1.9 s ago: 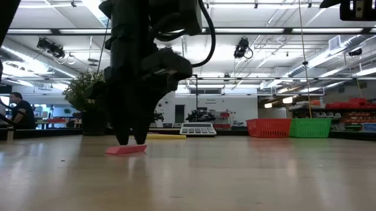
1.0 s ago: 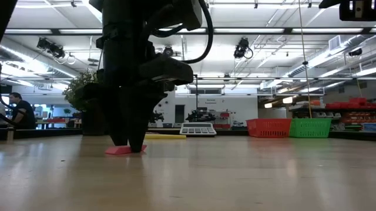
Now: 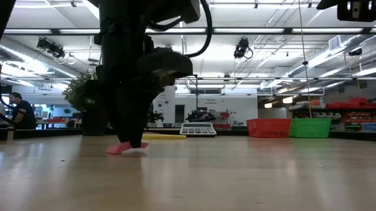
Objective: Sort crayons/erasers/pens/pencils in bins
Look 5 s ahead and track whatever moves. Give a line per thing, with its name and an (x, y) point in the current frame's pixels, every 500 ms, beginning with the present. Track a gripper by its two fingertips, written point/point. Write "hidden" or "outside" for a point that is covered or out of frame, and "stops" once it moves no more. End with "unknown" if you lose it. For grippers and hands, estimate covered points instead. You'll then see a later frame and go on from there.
pink eraser: (127, 148) (121, 96) (94, 47) (5, 12) hidden hidden hidden hidden hidden hidden hidden
robot's left gripper: (128, 146)/(135, 146) (141, 108)/(148, 105) (110, 56)/(113, 48) outside outside outside outside outside outside (81, 36)/(76, 29) (149, 79)/(149, 75)
robot's right gripper: outside/(320, 8) outside/(319, 9) outside/(315, 9) outside/(314, 8) outside/(310, 9) outside/(303, 8) outside/(304, 7) outside/(304, 7) outside/(304, 7) stops

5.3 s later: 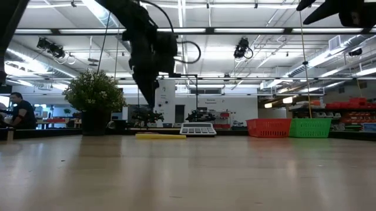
yellow pen: (161, 137) (161, 137) (162, 136) (162, 134) (163, 133) (184, 113) (206, 97) (225, 88) (245, 80) (253, 84) (254, 88)
robot's left gripper: (154, 104)/(153, 100) (147, 128)/(146, 126) (150, 137)/(150, 137) (149, 141)/(148, 141) (151, 137)/(150, 137) (154, 130)/(154, 129) (224, 69)/(226, 67) (245, 69)/(247, 67) (252, 81)/(254, 78) (250, 80)/(252, 79) (252, 95)/(254, 93)
robot's right gripper: (300, 10)/(305, 23) (284, 23)/(291, 33) (287, 23)/(294, 34) (288, 23)/(295, 34) (288, 23)/(295, 34) (288, 23)/(295, 34) (289, 5)/(297, 18) outside outside outside outside

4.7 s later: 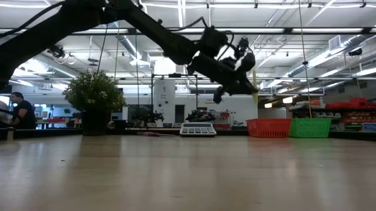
yellow pen: (255, 87) (254, 87) (259, 50) (264, 46) (266, 45) (268, 49) (271, 53) (269, 80) (267, 107) hidden hidden
robot's left gripper: (254, 88)/(256, 87) (253, 94)/(255, 92) (260, 54)/(261, 51) (265, 48)/(266, 46) (266, 47)/(267, 45) (266, 47)/(266, 45) (262, 54)/(265, 47) (239, 51)/(244, 40) (220, 26)/(223, 16) (209, 21)/(213, 13) (205, 20)/(208, 14)
robot's right gripper: outside outside (272, 11)/(278, 17) (259, 30)/(269, 36) (260, 36)/(267, 40) (262, 37)/(264, 38) (264, 41)/(266, 42) (254, 68)/(255, 69) (252, 99)/(253, 99) (255, 112)/(256, 112) (257, 112)/(261, 113)

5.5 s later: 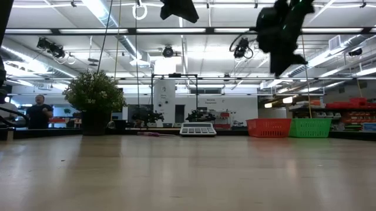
robot's left gripper: (195, 22)/(197, 19) (194, 22)/(195, 20) outside outside outside outside outside outside outside outside outside
robot's right gripper: (270, 77)/(274, 80) (340, 24)/(337, 34) outside outside outside outside outside outside outside outside outside

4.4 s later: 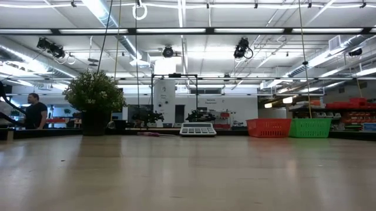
dark pencil: hidden hidden hidden hidden hidden hidden (339, 77) (297, 88) (298, 100) (298, 112) hidden
robot's right gripper: outside outside outside outside outside outside (321, 74)/(319, 75) (286, 88)/(286, 88) (288, 101)/(289, 101) (291, 115)/(293, 114) (290, 121)/(292, 120)

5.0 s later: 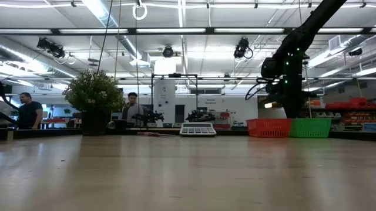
robot's left gripper: outside outside outside outside outside (115, 32)/(115, 32) (111, 41)/(111, 41) (115, 60)/(114, 59) stops
robot's right gripper: (290, 121)/(292, 120) (293, 126)/(295, 126) (290, 127)/(294, 126) (279, 91)/(283, 92) (272, 68)/(272, 68) (278, 69)/(278, 69) (283, 83)/(283, 83) (283, 81)/(283, 82) (284, 87)/(284, 87) stops

